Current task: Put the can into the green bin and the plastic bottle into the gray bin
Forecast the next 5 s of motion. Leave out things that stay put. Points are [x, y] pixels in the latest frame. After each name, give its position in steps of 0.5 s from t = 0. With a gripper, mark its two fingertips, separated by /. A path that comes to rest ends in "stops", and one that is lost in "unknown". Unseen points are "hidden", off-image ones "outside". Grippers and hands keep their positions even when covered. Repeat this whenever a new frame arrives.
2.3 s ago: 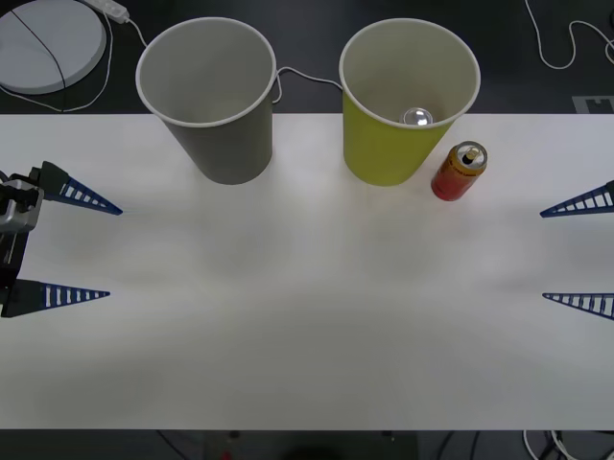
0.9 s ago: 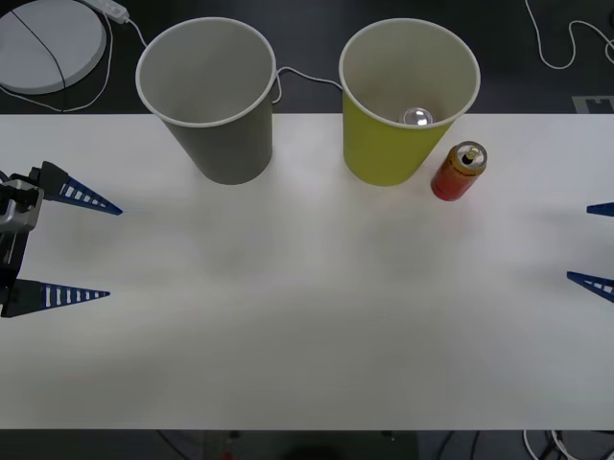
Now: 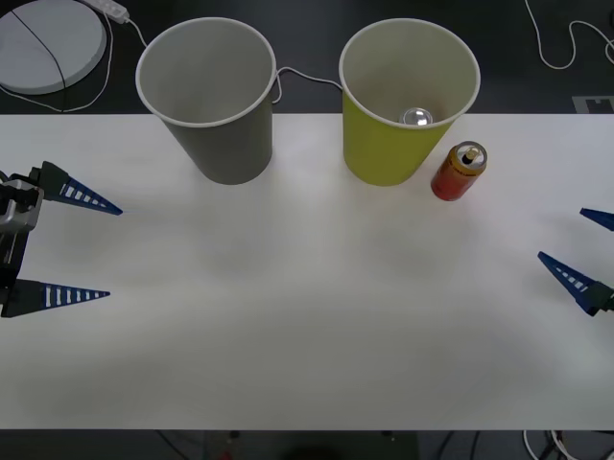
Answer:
red and orange can: [459, 172] [459, 172] [459, 172] [459, 172] [459, 172] [459, 172] [457, 172] [457, 173] [467, 183] [493, 202] [529, 213]
robot's right gripper: [541, 255]/[580, 215] [514, 246]/[557, 210] [484, 231]/[527, 198] [452, 212]/[495, 183] [433, 198]/[477, 170] [426, 187]/[471, 160] [424, 183]/[466, 157] [438, 174]/[449, 167] [450, 184]/[460, 175] [474, 209]/[481, 198] [506, 229]/[509, 216]

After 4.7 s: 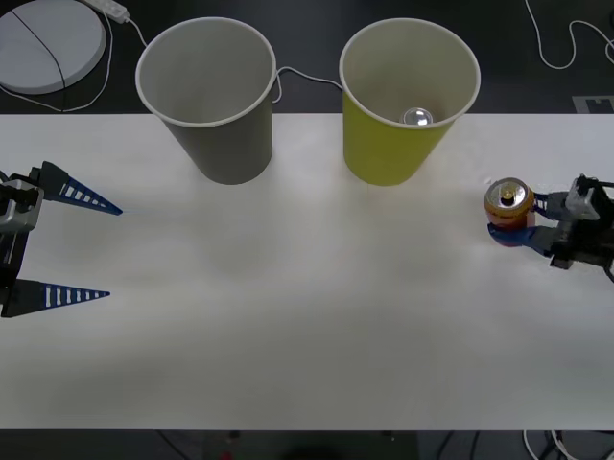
red and orange can: [509, 212] [545, 212] [580, 191] [572, 112] [531, 70] [487, 55] [450, 46] [418, 46] [401, 82] [385, 118] [380, 132]
robot's right gripper: [490, 221]/[495, 208] [527, 225]/[529, 211] [559, 207]/[560, 192] [555, 130]/[558, 115] [507, 90]/[511, 76] [456, 80]/[461, 68] [412, 64]/[418, 53] [403, 73]/[421, 38] [429, 80]/[450, 27] [483, 78]/[496, 21] [547, 130]/[544, 59]

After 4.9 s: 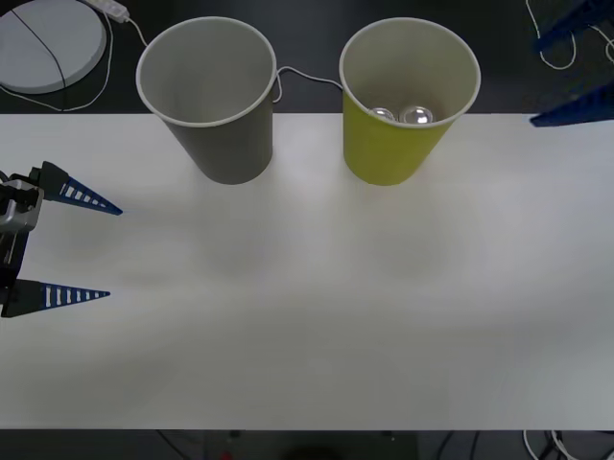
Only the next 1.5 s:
robot's right gripper: [539, 121]/[538, 52] [581, 186]/[570, 108] [591, 244]/[579, 165] [580, 280]/[570, 203]

